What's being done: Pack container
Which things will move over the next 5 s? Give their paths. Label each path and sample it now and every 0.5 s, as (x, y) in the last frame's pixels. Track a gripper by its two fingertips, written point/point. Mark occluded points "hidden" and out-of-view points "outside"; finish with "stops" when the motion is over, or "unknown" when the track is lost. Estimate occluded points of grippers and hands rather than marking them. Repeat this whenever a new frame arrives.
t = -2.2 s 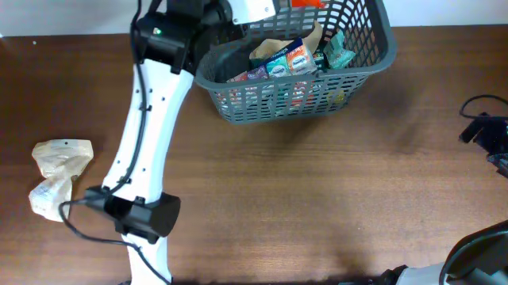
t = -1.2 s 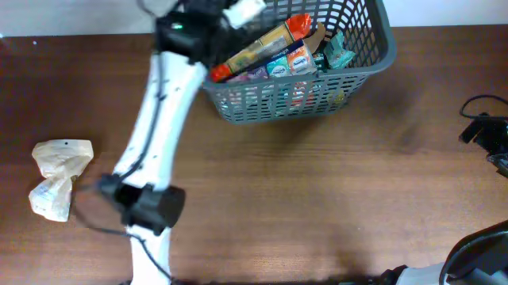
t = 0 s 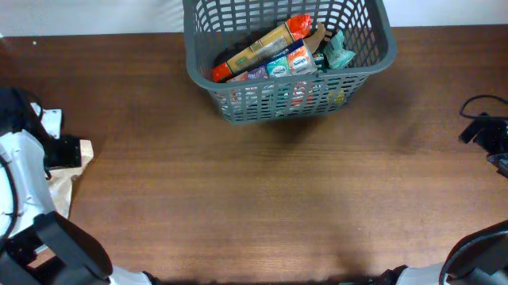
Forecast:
crumpled beige bag: (60, 179) (60, 179) (58, 179) (57, 177) (67, 153) (77, 133) (95, 86) (137, 24) (229, 13) (247, 37) (246, 48)
robot's left gripper: (46, 165)/(79, 161) (56, 179)/(86, 176) (58, 187)/(86, 184) (67, 188)/(68, 188) (82, 168)/(83, 168) (84, 138)/(84, 138) (90, 86)/(91, 86) (139, 4)/(140, 5) (218, 4)/(218, 5) (246, 37)/(252, 55) (222, 22)/(245, 57)

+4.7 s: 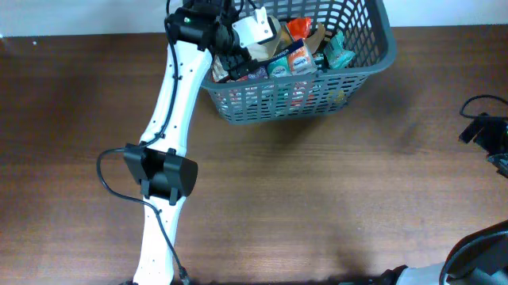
robot's left gripper: (241, 31)/(256, 66) outside/(217, 31) (12, 34)/(86, 46) (5, 95)/(64, 84) (16, 104)/(73, 92) stops
robot's right gripper: (462, 139)/(498, 168) (462, 139)/(498, 168) (462, 139)/(498, 168) (462, 139)/(498, 168) (462, 139)/(498, 168) (462, 139)/(498, 168) (421, 110)/(466, 128) (415, 109)/(468, 118) (394, 157)/(439, 164) (382, 164)/(422, 170) (376, 169)/(415, 176)

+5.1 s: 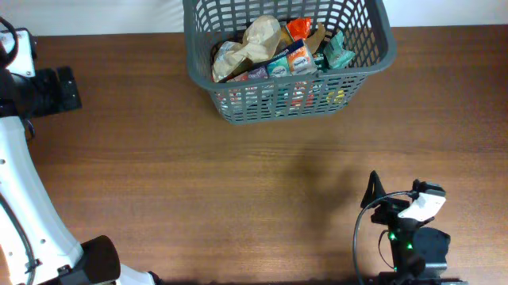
robot's left gripper: (17, 104)/(73, 92) (18, 104)/(73, 92) (18, 105)/(74, 93) (82, 75)/(132, 74) (129, 141)/(174, 145) (138, 177)/(181, 180) stops

